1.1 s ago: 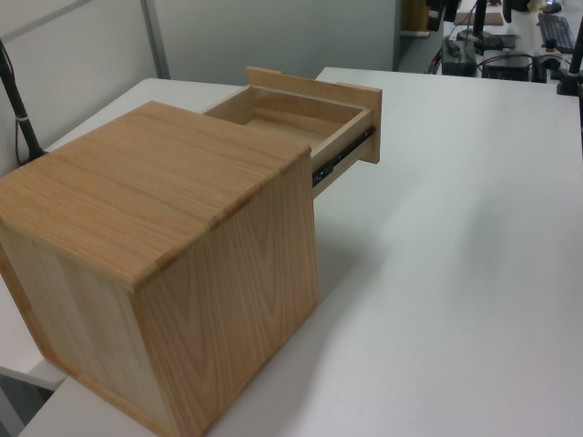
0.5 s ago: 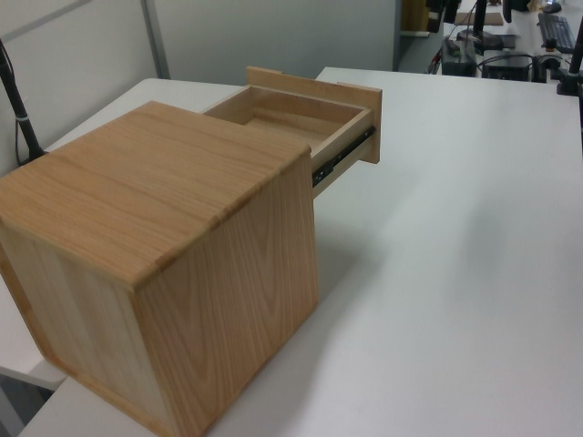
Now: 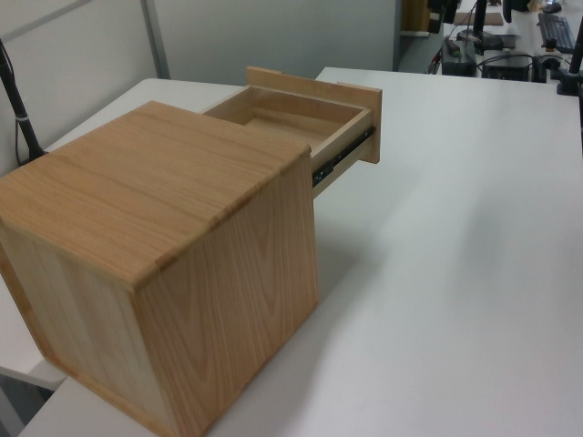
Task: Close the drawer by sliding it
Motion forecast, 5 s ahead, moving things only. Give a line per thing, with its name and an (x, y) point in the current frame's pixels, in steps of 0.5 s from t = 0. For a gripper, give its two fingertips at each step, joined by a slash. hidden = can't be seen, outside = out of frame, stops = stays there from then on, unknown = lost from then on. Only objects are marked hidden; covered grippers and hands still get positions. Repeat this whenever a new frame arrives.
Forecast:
wooden drawer: (288, 130) (288, 130) (288, 130) (288, 130) (288, 130) (284, 133) (269, 142) (249, 156) (223, 172) (200, 187) hidden
gripper: (447, 24)/(433, 33) (438, 31)/(436, 43) (399, 41)/(391, 52) (349, 68)/(349, 68) (334, 98)/(334, 98) (329, 114)/(329, 114) (315, 128)/(315, 128) (298, 130)/(298, 130) (273, 143)/(272, 143) (255, 157)/(255, 157) (245, 159)/(245, 159)

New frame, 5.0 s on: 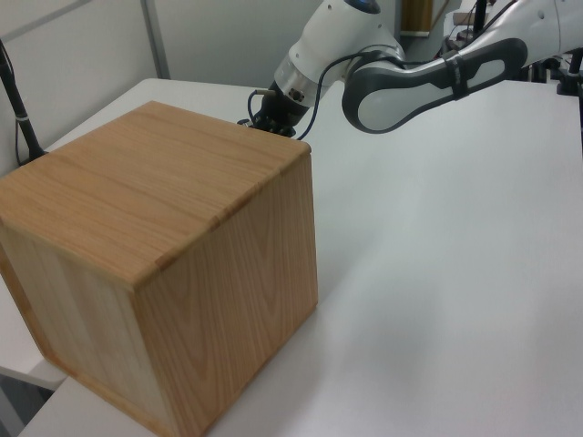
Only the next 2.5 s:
gripper: (245, 159)/(245, 159) (244, 160)/(243, 160) (243, 159)/(243, 159) (257, 120)/(257, 120) (338, 92)/(338, 92) (402, 75)/(402, 75)

